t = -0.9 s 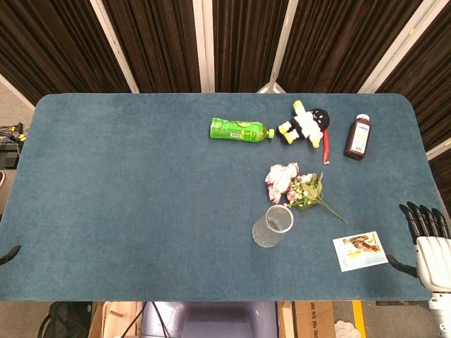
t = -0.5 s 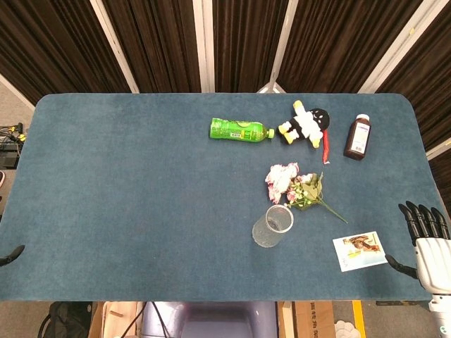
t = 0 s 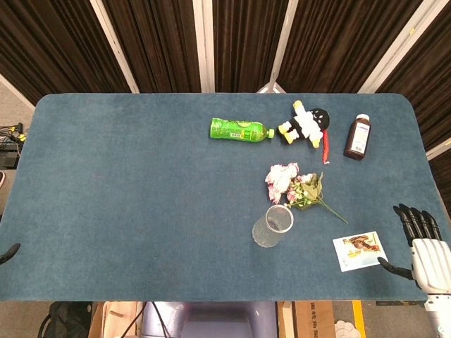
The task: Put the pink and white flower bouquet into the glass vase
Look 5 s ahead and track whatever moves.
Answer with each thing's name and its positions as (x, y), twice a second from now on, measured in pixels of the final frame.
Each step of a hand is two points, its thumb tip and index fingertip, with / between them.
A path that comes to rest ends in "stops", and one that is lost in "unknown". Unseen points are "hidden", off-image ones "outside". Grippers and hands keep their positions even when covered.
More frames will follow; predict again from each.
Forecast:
pink and white flower bouquet: (299, 188) (299, 188) (299, 188) (299, 188) (297, 187) (296, 188) (293, 184) (291, 160) (294, 129) (301, 127) (303, 135)
right robot hand: (378, 258)/(394, 206) (359, 237)/(367, 187) (329, 217)/(338, 172) (304, 210)/(313, 168) (292, 203)/(303, 163) (283, 201)/(294, 167) (284, 191)/(290, 165) (285, 170)/(293, 147) (291, 143)/(301, 128) (296, 146)/(306, 131) (297, 156)/(307, 139)

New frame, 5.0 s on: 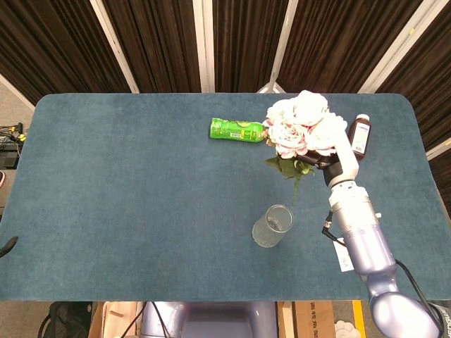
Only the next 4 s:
pink and white flower bouquet: (303, 135) (296, 148) (293, 156) (290, 178) (280, 201) (283, 212) (277, 220) stops
right robot hand: (297, 156)/(307, 139) (291, 167)/(300, 151) (289, 175)/(297, 159) (288, 194)/(295, 180) (286, 218)/(290, 194) (298, 230)/(300, 179) (336, 233)/(342, 181) (394, 236)/(405, 188) (376, 266)/(374, 220)

